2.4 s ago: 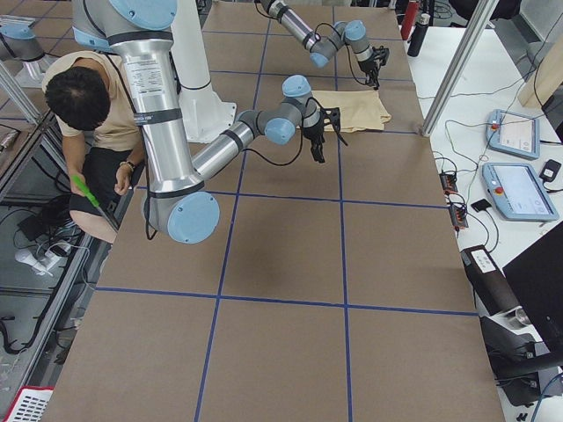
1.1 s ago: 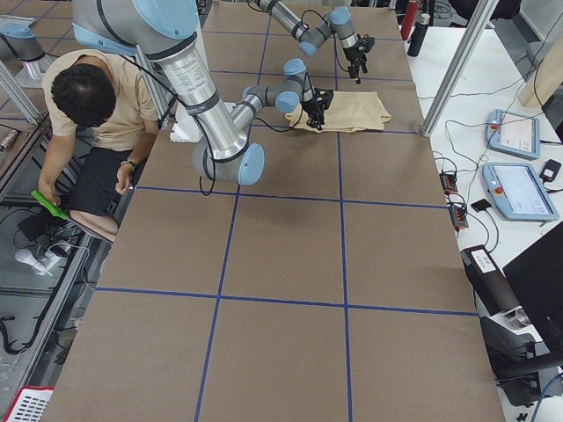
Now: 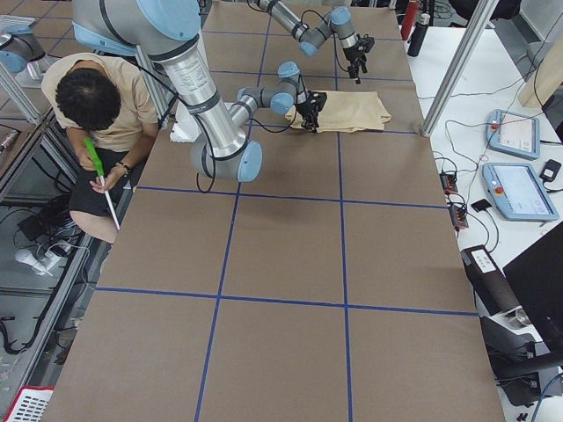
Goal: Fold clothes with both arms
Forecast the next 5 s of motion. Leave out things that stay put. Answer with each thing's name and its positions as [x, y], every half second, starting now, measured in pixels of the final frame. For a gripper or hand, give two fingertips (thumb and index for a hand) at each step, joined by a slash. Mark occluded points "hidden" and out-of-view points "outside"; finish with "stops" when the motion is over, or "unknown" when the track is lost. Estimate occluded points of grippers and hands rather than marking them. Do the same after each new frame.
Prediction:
pale yellow T-shirt: [338, 111] [338, 111] [335, 113] [326, 120] [321, 124] stops
hand on the left: [93, 160]/[93, 169] [104, 152]/[103, 163] [111, 147]/[109, 161] [112, 149]/[110, 162] [113, 149]/[110, 162] [114, 148]/[111, 162] [115, 147]/[112, 162] [115, 146]/[112, 161] [114, 146]/[111, 161] [111, 146]/[110, 162] [109, 147]/[108, 163]
hand on the right: [99, 180]/[93, 188] [103, 183]/[105, 191] [106, 185]/[112, 194] stops
robot's right gripper: [317, 128]/[315, 132] [316, 129]/[316, 129] [312, 135]/[311, 135] [299, 141]/[299, 141] [297, 140]/[296, 143] [300, 131]/[297, 145] [292, 137]/[291, 149] [294, 142]/[295, 152] [298, 158]/[300, 168] [309, 143]/[310, 155] [330, 136]/[330, 147]

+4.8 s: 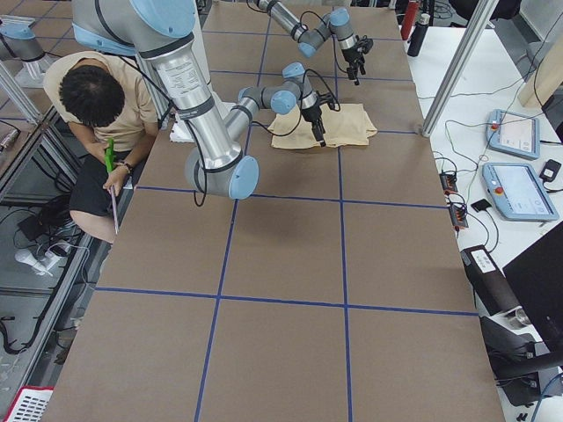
green-handled reacher stick: [114, 200] [114, 200] [115, 200] [115, 200] [114, 200] [112, 200] [109, 204] stops
hand on the left: [110, 146]/[109, 162] [109, 149]/[108, 163] [107, 151]/[107, 165] [107, 153]/[107, 166] [108, 151]/[111, 164] [109, 149]/[115, 161] stops
robot's left gripper: [364, 76]/[358, 86] [364, 76]/[358, 86] [364, 76]/[357, 86] [363, 77]/[357, 87] [362, 77]/[356, 87] [331, 81]/[327, 87] [293, 91]/[290, 98] [285, 100]/[284, 105] [284, 104]/[283, 108] [279, 107]/[279, 110] [279, 108]/[279, 109]
robot's right gripper: [322, 135]/[323, 146] [332, 140]/[332, 151] [333, 144]/[333, 154] [338, 156]/[338, 166] [338, 142]/[339, 154] [321, 126]/[318, 142] [308, 132]/[305, 150] stops

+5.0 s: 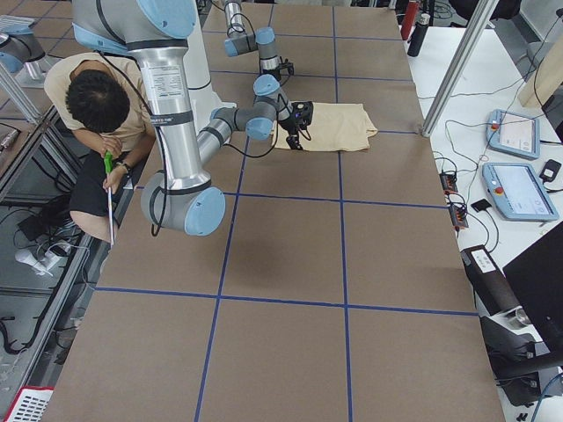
green-handled reacher stick: [110, 207] [109, 211] [108, 217] [105, 223] [103, 230] [111, 221] [126, 205] [130, 202] [131, 205] stops
hand on the left: [114, 146]/[115, 157] [118, 151]/[118, 161] [119, 154]/[117, 165] [118, 157]/[116, 167] [118, 161]/[116, 170] [119, 162]/[116, 172] [120, 163]/[116, 173] [121, 165]/[117, 175] [121, 167]/[117, 177] stops
hand on the right: [105, 183]/[108, 192] [105, 185]/[109, 194] [105, 186]/[109, 195] [105, 186]/[110, 196] [104, 186]/[111, 197] [108, 187]/[116, 198] [114, 189]/[124, 197] [114, 190]/[121, 198] [110, 189]/[116, 198] [107, 189]/[110, 199] [106, 188]/[107, 198]
robot's left gripper: [279, 108]/[279, 109] [280, 107]/[280, 108] [280, 107]/[280, 107] [280, 107]/[280, 107] [280, 107]/[280, 107] [280, 107]/[280, 107] [280, 107]/[280, 107] [280, 107]/[280, 107] [280, 107]/[280, 107] [279, 103]/[279, 104] [268, 85]/[268, 85]
robot's right gripper: [304, 131]/[301, 149] [298, 121]/[290, 137] [284, 121]/[275, 134] [283, 126]/[274, 137] [283, 130]/[275, 140] [284, 130]/[276, 139] [285, 130]/[278, 138] [284, 132]/[283, 133] [286, 132]/[285, 133] [287, 127]/[286, 128] [265, 107]/[264, 108]

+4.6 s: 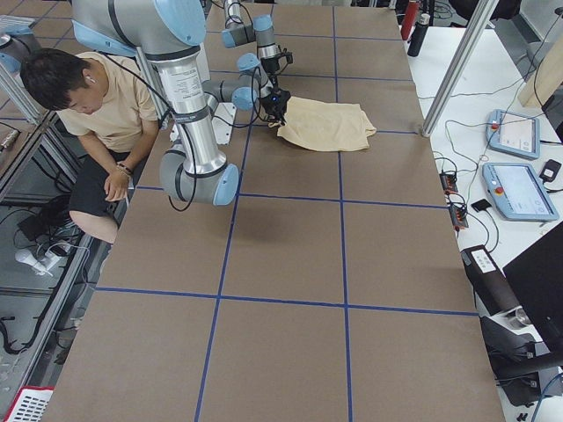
pale yellow T-shirt: [324, 124] [310, 124] [295, 124] [298, 125] [303, 127] [308, 129] [310, 130] stops
green-handled reacher stick: [132, 207] [132, 207] [132, 207] [133, 205] [135, 202] [134, 202] [128, 207] [123, 211] [119, 212] stops
hand on the left: [121, 171]/[118, 179] [121, 171]/[118, 179] [121, 171]/[118, 179] [121, 172]/[118, 181] [121, 173]/[118, 182] [121, 173]/[117, 182] [119, 171]/[116, 180] [118, 169]/[115, 178] [114, 167]/[112, 177] [113, 163]/[109, 172] [118, 152]/[110, 161]
robot's left gripper: [278, 101]/[278, 101] [263, 79]/[263, 79] [268, 80]/[268, 80] [298, 88]/[298, 88] [319, 98]/[319, 98] [323, 103]/[323, 104] [326, 104]/[325, 105] [329, 91]/[326, 99] stops
robot's right gripper: [284, 124]/[284, 125] [260, 103]/[260, 104] [273, 107]/[272, 107] [301, 113]/[300, 114] [318, 120]/[317, 121] [328, 125]/[327, 126] [336, 125]/[334, 131] [330, 113]/[323, 128] [319, 122]/[313, 136] [336, 131]/[332, 144] [356, 137]/[353, 150]

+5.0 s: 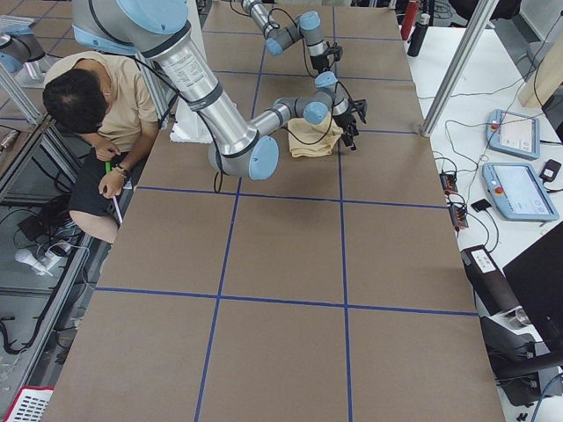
robot's left gripper: [330, 87]/[326, 96] [325, 78]/[320, 87] [321, 48]/[314, 57] [328, 5]/[319, 16] outside outside outside outside stops
robot's right gripper: [356, 136]/[354, 150] [357, 130]/[355, 145] [343, 153]/[344, 171] [318, 216]/[325, 240] [279, 264]/[283, 294] [264, 264]/[265, 295] [259, 267]/[260, 299] stops

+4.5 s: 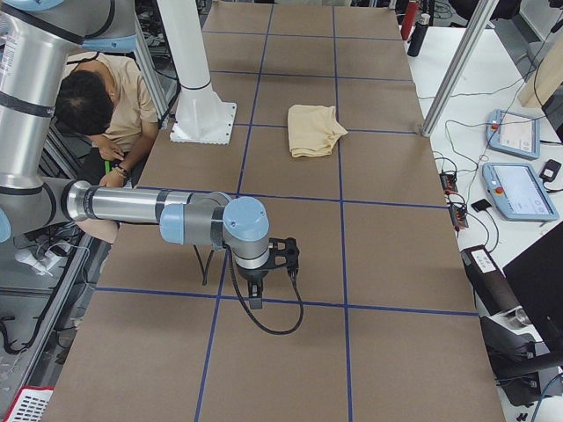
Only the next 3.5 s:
hand on the left: [123, 154]/[120, 160] [118, 154]/[114, 161] [112, 154]/[108, 161] [106, 155]/[102, 162] [106, 162]/[102, 170] [106, 169]/[102, 177] [109, 167]/[105, 175] [111, 168]/[107, 176]

